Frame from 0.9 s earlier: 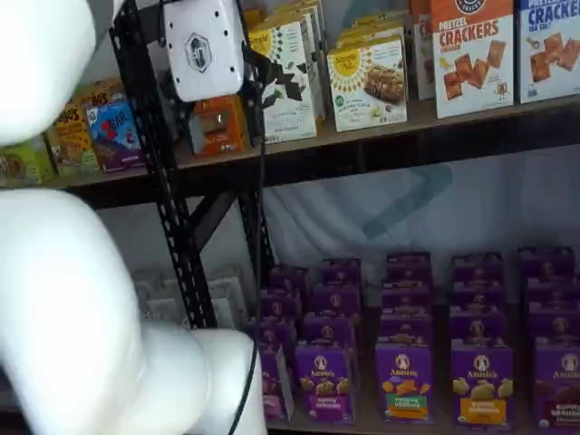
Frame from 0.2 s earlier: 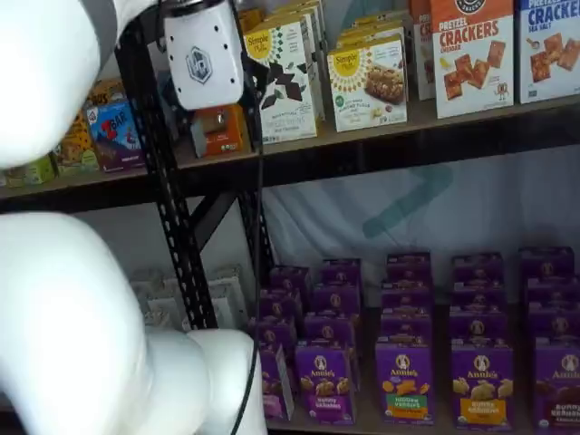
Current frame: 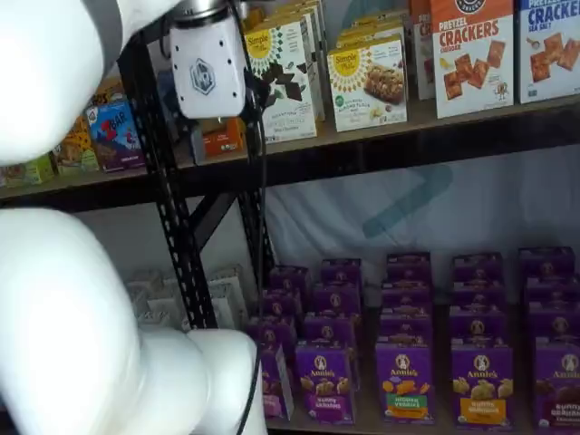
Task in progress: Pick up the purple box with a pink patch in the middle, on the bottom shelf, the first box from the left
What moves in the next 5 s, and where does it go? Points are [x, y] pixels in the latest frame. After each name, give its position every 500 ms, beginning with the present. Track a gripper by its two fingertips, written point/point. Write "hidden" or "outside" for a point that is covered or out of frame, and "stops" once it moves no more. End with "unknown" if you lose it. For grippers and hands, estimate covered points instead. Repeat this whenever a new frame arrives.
gripper: [200, 154]/[251, 154] [212, 182]/[259, 182] [228, 214]/[274, 214] [244, 260]/[288, 260] [248, 303]/[291, 305] [244, 328]/[286, 332] [251, 349]/[290, 347] [251, 348]/[288, 347] [249, 349]/[285, 349] [249, 358]/[284, 357] [247, 363]/[280, 363]

